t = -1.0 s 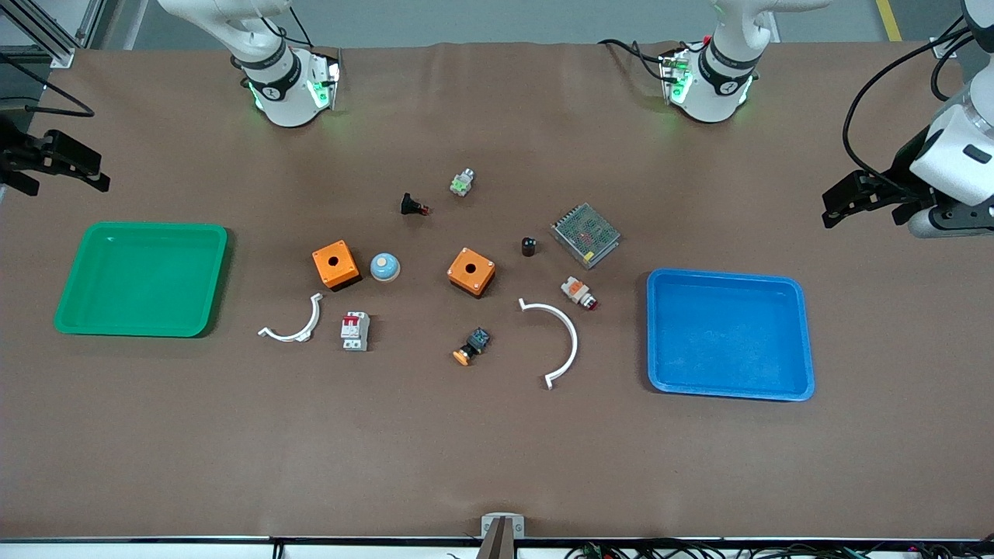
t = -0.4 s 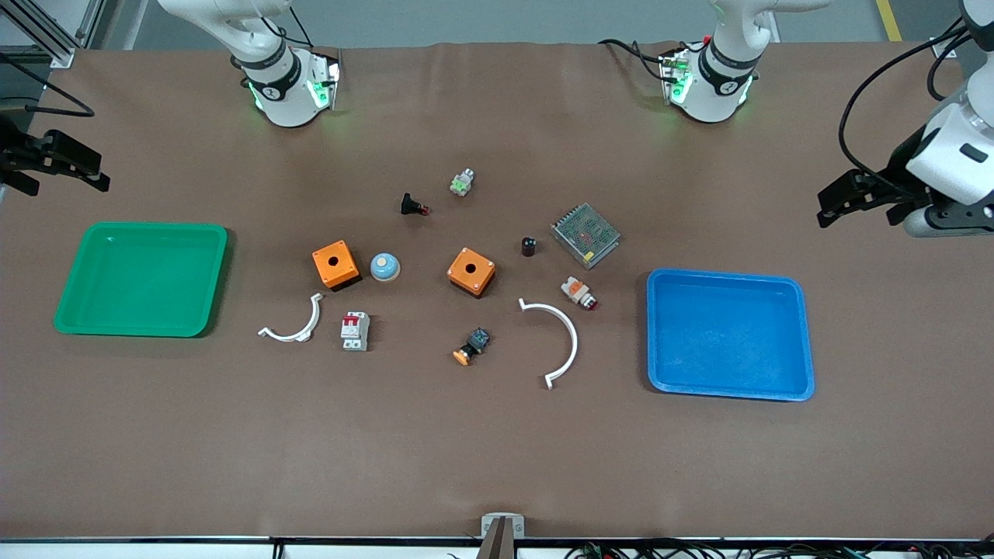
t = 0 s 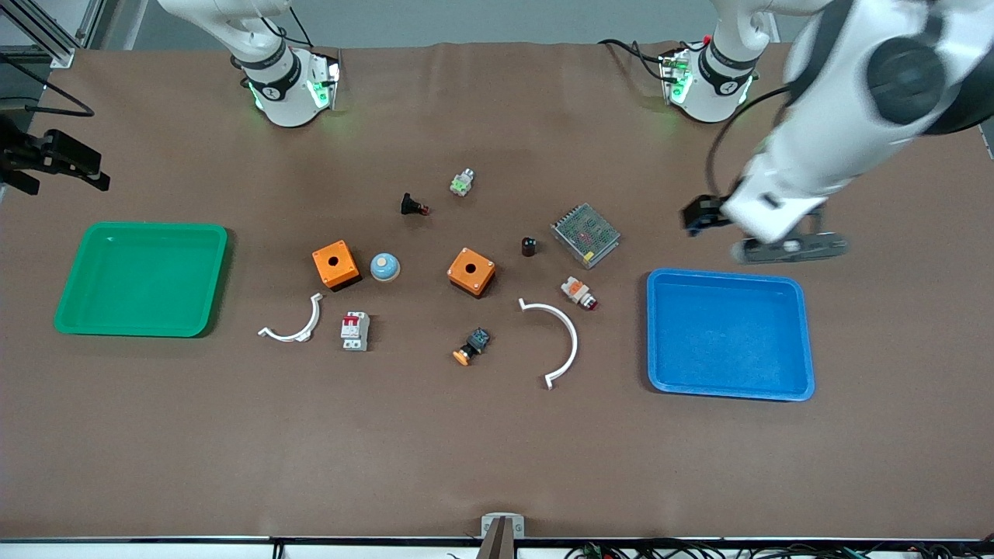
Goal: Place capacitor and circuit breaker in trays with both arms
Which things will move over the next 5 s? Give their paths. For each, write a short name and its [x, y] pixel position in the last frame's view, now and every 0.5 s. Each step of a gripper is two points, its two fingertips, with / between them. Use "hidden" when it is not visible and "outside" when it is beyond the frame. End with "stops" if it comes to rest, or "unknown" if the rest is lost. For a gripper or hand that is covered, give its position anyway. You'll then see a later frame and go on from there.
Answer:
white and red circuit breaker: [354, 331] [354, 331] [354, 331] [354, 331] [354, 331] [354, 331] [354, 331] [354, 331] [348, 331] [254, 328] [173, 310]
robot's left gripper: [695, 232]/[752, 228] [573, 235]/[622, 229] [512, 255]/[556, 246] [503, 245]/[544, 238] [505, 241]/[544, 235] [515, 241]/[543, 236] [516, 244]/[540, 240] [520, 244]/[535, 241] [520, 245]/[534, 243] [535, 250]/[550, 247] [628, 266]/[645, 263]
robot's right gripper: [41, 189]/[105, 185] [37, 188]/[103, 184] [50, 215]/[113, 212] [120, 273]/[176, 273] [237, 305]/[286, 308] [300, 324]/[343, 328] [331, 330]/[371, 332] [340, 331]/[373, 333] [344, 329]/[361, 330] [249, 332]/[268, 335] [165, 306]/[184, 309]

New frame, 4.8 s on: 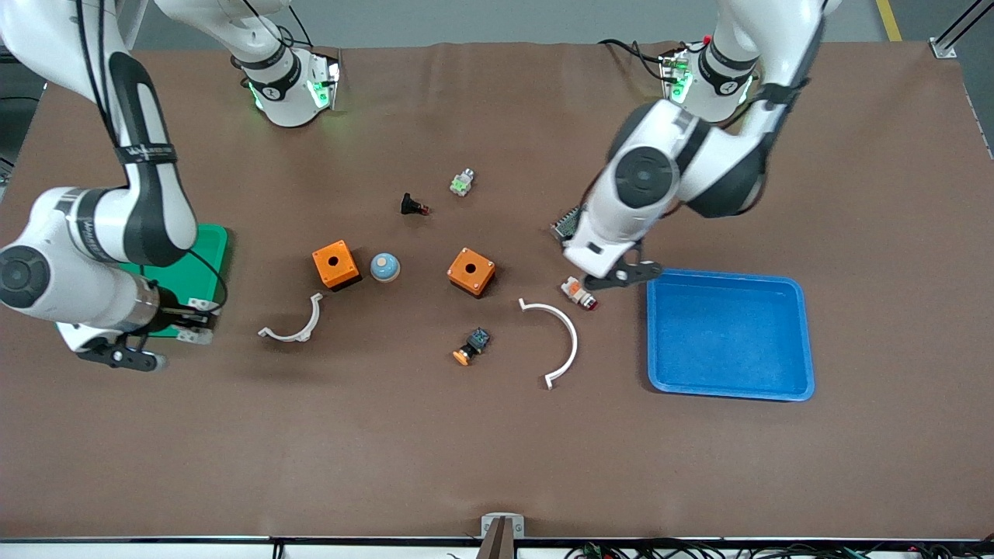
small black cylindrical capacitor: hidden [684, 281] [710, 308] [723, 329] [723, 335] stops
white and red circuit breaker: [197, 321] [142, 294] [136, 279] [138, 273] stops
robot's left gripper: [586, 254]/[603, 251] [691, 284]/[708, 282] [730, 312]/[746, 311] [724, 333]/[740, 331] [720, 335]/[736, 334] [722, 341]/[760, 338] [778, 300]/[830, 297] [814, 264]/[872, 260] [842, 245]/[905, 240] [851, 236]/[915, 230] [867, 222]/[933, 216]
robot's right gripper: [190, 319]/[209, 323] [135, 292]/[153, 294] [123, 275]/[140, 276] [132, 274]/[149, 274] [137, 276]/[157, 276] [104, 276]/[144, 275] [75, 299]/[123, 295] [118, 283]/[169, 285] [87, 259]/[143, 261] [64, 263]/[125, 265] [69, 257]/[130, 255]

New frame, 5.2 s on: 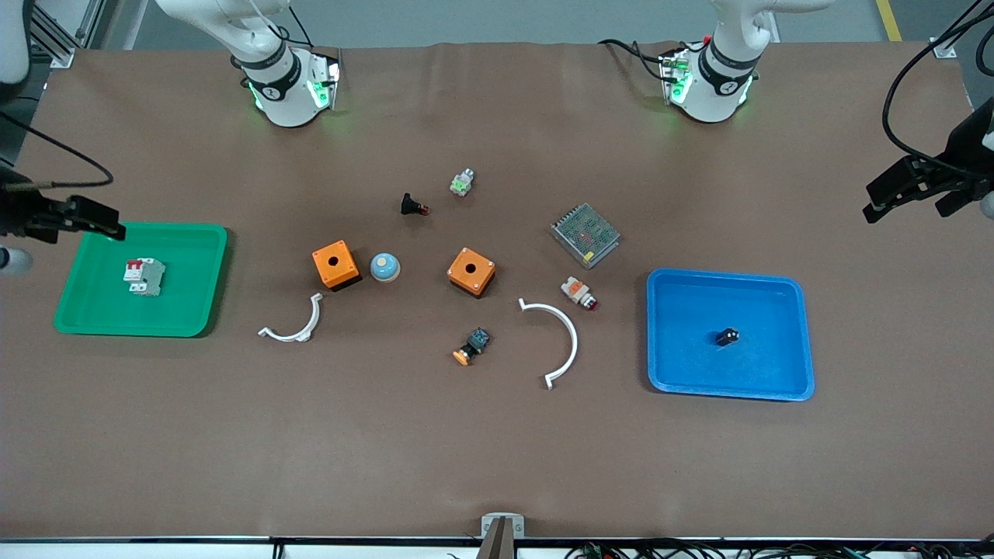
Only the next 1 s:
robot's right gripper: [58, 236]/[120, 233] [22, 174]/[89, 172] [39, 173]/[104, 174]

